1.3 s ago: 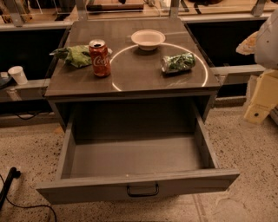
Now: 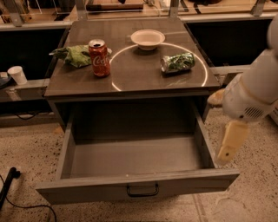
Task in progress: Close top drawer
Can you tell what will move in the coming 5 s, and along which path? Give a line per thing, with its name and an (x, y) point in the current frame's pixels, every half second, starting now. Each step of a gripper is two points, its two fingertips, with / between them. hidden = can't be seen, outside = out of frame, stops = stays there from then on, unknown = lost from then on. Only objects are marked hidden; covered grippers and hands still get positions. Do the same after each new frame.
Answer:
gray drawer with black handle: (137, 150) (137, 150) (137, 150) (137, 150) (137, 150) (137, 150) (137, 150) (137, 150) (137, 150) (137, 148) (137, 141)
robot gripper with yellow fingers: (208, 102)/(221, 163) (201, 125)/(210, 165) (194, 148)/(199, 168) (189, 165)/(192, 170) (187, 169)/(191, 175) (185, 174)/(189, 179) (182, 180)/(185, 185) (180, 184)/(182, 189) (179, 183)/(181, 190) (179, 178)/(184, 196) (179, 164)/(191, 211)

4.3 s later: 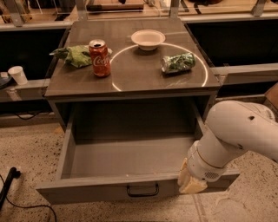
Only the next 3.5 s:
gray drawer with black handle: (137, 150) (137, 143) (136, 136) (136, 137) (136, 138) (136, 138) (136, 134) (135, 130)
robot gripper with yellow fingers: (179, 183)/(181, 192) (179, 168)/(189, 206) (179, 154)/(196, 220) (178, 167)/(186, 201) (177, 170)/(181, 184) (176, 168)/(178, 173) (170, 160)/(172, 164) (165, 152)/(167, 161)

